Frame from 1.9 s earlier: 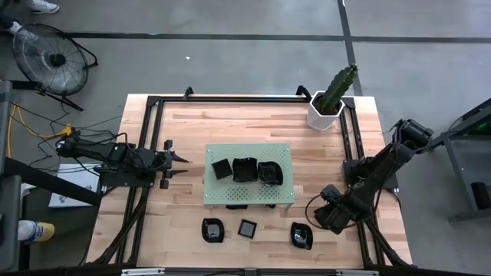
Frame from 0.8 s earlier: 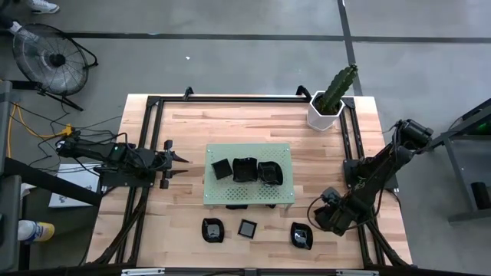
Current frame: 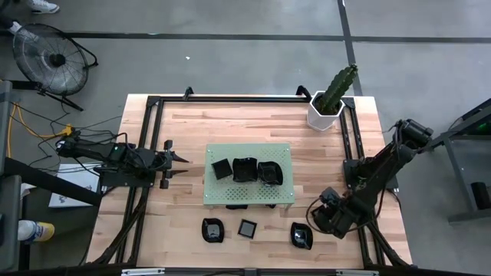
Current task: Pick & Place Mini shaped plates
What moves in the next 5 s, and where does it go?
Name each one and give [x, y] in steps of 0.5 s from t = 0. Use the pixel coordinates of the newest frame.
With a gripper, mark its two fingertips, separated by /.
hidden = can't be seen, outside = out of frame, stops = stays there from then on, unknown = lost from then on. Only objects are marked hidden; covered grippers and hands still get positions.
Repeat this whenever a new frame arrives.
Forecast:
small square black plate: hidden [314, 209] [305, 208] [290, 194] [276, 180] [266, 166] [251, 154] [247, 150] [247, 147] [246, 145] [246, 143]
robot's left gripper: [188, 162]/[188, 170] [188, 164]/[187, 172] [189, 164]/[187, 172] [189, 162]/[189, 170] [189, 154]/[190, 161] [191, 146]/[192, 155] [206, 144]/[208, 153] [229, 142]/[232, 151] [234, 142]/[238, 151] [237, 141]/[241, 149] [239, 143]/[241, 147]
robot's right gripper: [328, 213]/[328, 212] [323, 206]/[323, 206] [314, 204]/[314, 204] [298, 192]/[298, 192] [284, 179]/[284, 179] [274, 167]/[274, 167] [260, 154]/[260, 154] [256, 150]/[256, 150] [257, 147]/[257, 147] stops

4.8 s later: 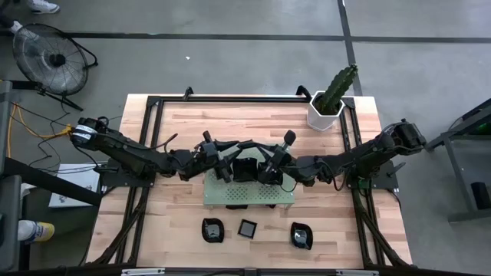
small square black plate: [246, 143] [246, 143] [246, 144] [246, 145] [228, 152] [211, 160] [206, 164] [211, 166] [213, 161] [216, 160] [218, 163]
robot's left gripper: [238, 141]/[242, 148] [240, 144]/[240, 146] [240, 145]/[240, 145] [240, 145]/[240, 145] [224, 148]/[224, 148] [203, 158]/[203, 158] [199, 160]/[199, 160] [210, 161]/[210, 161] [207, 151]/[207, 151] [212, 154]/[212, 154] [215, 157]/[215, 157]
robot's right gripper: [255, 144]/[255, 144] [255, 144]/[255, 144] [254, 145]/[254, 144] [251, 150]/[256, 142] [265, 155]/[271, 145] [267, 160]/[274, 150] stops

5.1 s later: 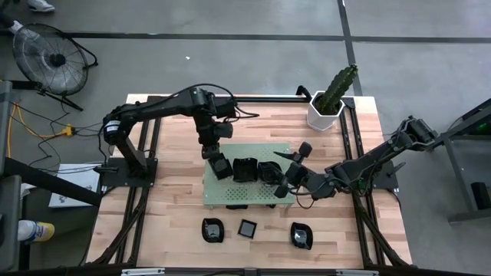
robot's left gripper: [215, 157]/[215, 157] [218, 157]/[218, 157] [217, 158]/[217, 158] [216, 159]/[216, 159] [219, 159]/[219, 159] [218, 161]/[218, 161] [218, 160]/[218, 160] [218, 158]/[218, 162] [214, 147]/[214, 152] [207, 159]/[207, 160] [206, 165]/[206, 165]

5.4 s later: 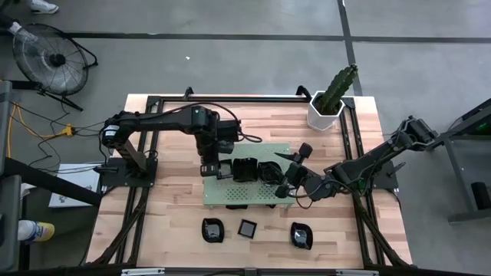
robot's left gripper: [213, 163]/[213, 163] [207, 150]/[207, 150] [197, 141]/[197, 141] [187, 159]/[187, 159] [191, 163]/[191, 163] [188, 175]/[188, 175] [188, 175]/[188, 175] stops
robot's right gripper: [269, 164]/[274, 154] [272, 162]/[278, 153] [292, 167]/[296, 157] [309, 190]/[313, 182] [312, 204]/[317, 196] [310, 211]/[315, 203] [309, 227]/[313, 219] [304, 231]/[309, 223] stops

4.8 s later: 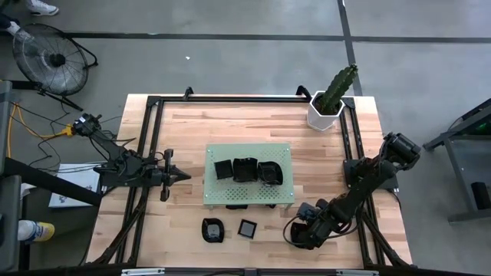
rounded glossy black dish: [302, 235] [302, 235] [302, 238] [298, 231] [294, 215] [291, 193] [287, 177] [279, 172] [270, 168] [271, 166] [271, 171]
robot's right gripper: [304, 231]/[307, 225] [306, 229]/[307, 227] [307, 231]/[307, 230] [306, 226]/[306, 226] [299, 207]/[299, 207] [295, 187]/[295, 187] [294, 165]/[294, 165] [282, 155]/[282, 155] [275, 159]/[275, 159] [275, 158]/[275, 158] [276, 162]/[276, 162]

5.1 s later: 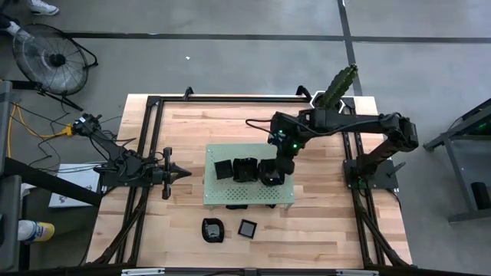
robot's right gripper: [275, 162]/[275, 162] [276, 161]/[276, 161] [279, 161]/[279, 161] [279, 161]/[279, 160] [278, 159]/[280, 154] [296, 148]/[298, 142] [315, 176]/[318, 171] [303, 219]/[304, 214] [286, 248]/[287, 243] [272, 246]/[273, 240] [269, 227]/[269, 221]

